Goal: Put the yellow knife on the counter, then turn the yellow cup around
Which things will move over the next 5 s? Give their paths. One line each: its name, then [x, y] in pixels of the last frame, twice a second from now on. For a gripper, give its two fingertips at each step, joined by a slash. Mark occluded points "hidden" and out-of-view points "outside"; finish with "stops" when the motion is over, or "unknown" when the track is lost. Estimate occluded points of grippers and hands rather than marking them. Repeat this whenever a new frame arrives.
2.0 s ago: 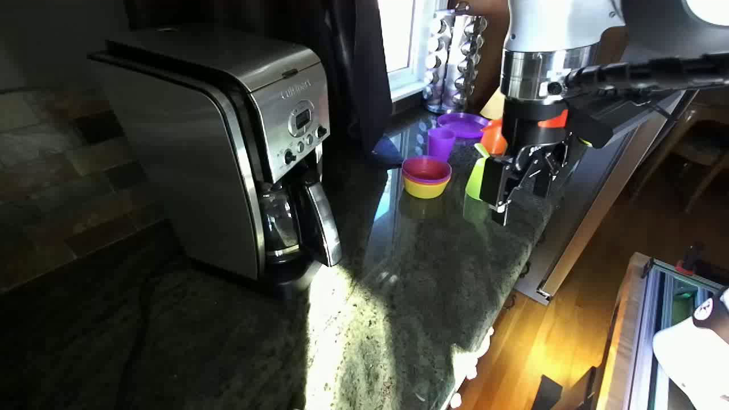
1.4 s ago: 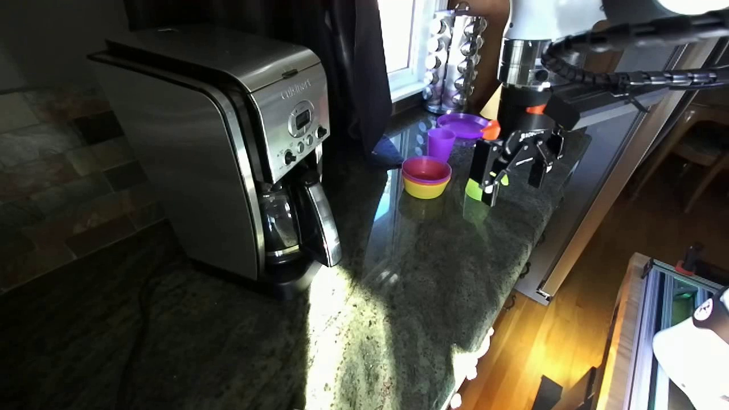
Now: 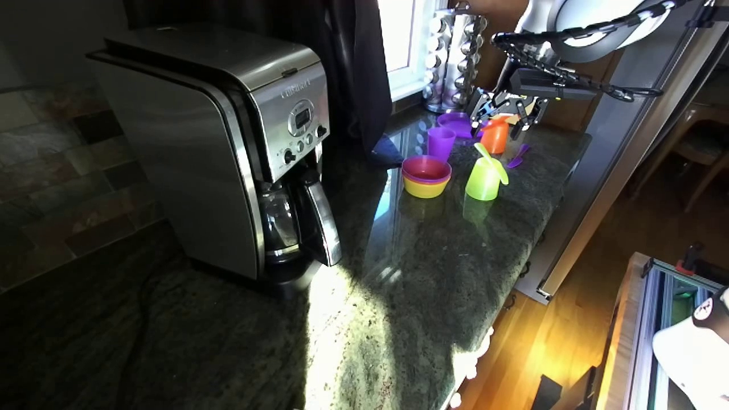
yellow plastic knife: [492, 163] [492, 163] [492, 163] [492, 163] [494, 161] [501, 155] [509, 149] [509, 151] [505, 162] [501, 171] [498, 175]
gripper: [511, 138]/[474, 137] [512, 138]/[477, 139] [513, 141]/[479, 143] [506, 146]/[474, 148] [491, 155]/[476, 156] [486, 154]/[478, 155] [493, 139]/[486, 141] [493, 144]/[488, 146] [487, 155]/[482, 158] [485, 161]/[480, 164] [488, 157]/[475, 164]

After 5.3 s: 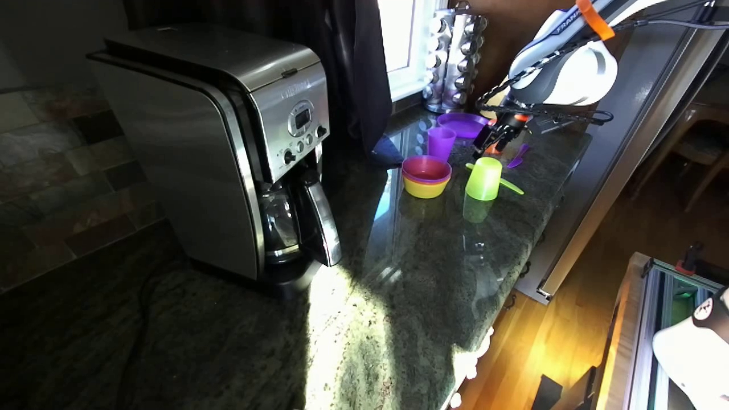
gripper: [496, 151]/[476, 159] [512, 150]/[484, 153] [519, 153]/[485, 151] [511, 164]/[476, 158] [506, 172]/[472, 166] [509, 176]/[473, 172] [506, 182]/[471, 178] [502, 184]/[467, 179] [501, 187]/[466, 183] [493, 188]/[467, 184] [492, 186]/[467, 182]

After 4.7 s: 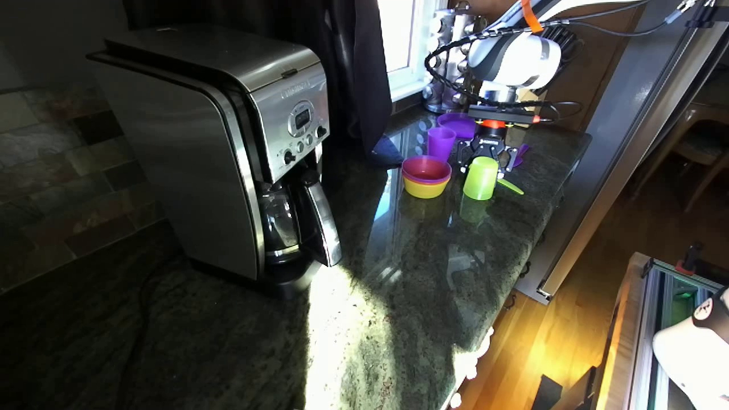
yellow plastic cup: [481, 179] [484, 168] [485, 162] [485, 159] [486, 159] [486, 163] [486, 173] [486, 186] [481, 191] [470, 190] [466, 190]
gripper: [493, 188]/[467, 184] [493, 179]/[467, 175] [495, 159]/[469, 155] [492, 157]/[467, 151] [497, 153]/[472, 148] [495, 158]/[470, 153] [497, 167]/[469, 163] [501, 167]/[466, 162] [511, 175]/[476, 168] [527, 192]/[491, 185] [534, 152]/[497, 144]

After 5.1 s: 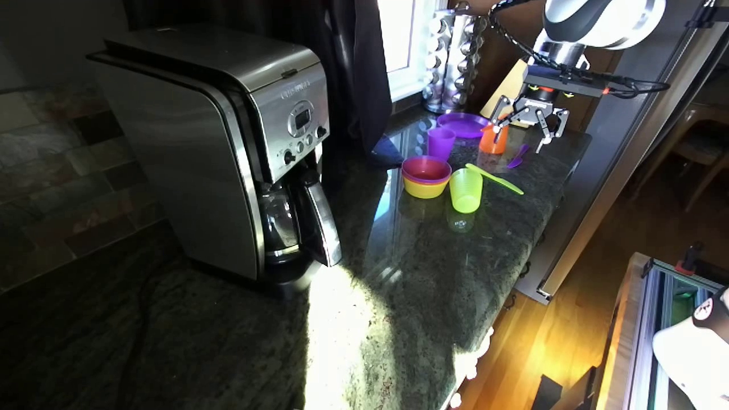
yellow plastic cup: [466, 190] [466, 190] [466, 190] [466, 190] [467, 191] [469, 188] [468, 178] [477, 169] [484, 162] stops
gripper: [534, 152]/[497, 144] [529, 159]/[491, 154] [517, 174]/[479, 170] [506, 184]/[472, 182] [495, 190]/[483, 189] [485, 184]/[484, 183] [484, 169]/[483, 169] [493, 154]/[492, 154] [498, 147]/[497, 147] [499, 141]/[498, 141] [500, 140]/[499, 140]

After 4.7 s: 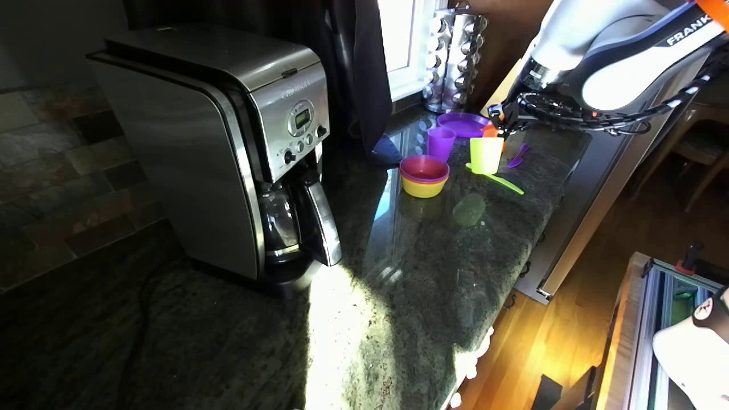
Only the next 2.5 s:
gripper: [500, 139]/[499, 139] [499, 141]/[498, 141] [500, 143]/[498, 143] [506, 149]/[499, 148] [518, 147]/[489, 142] [522, 141]/[487, 138]

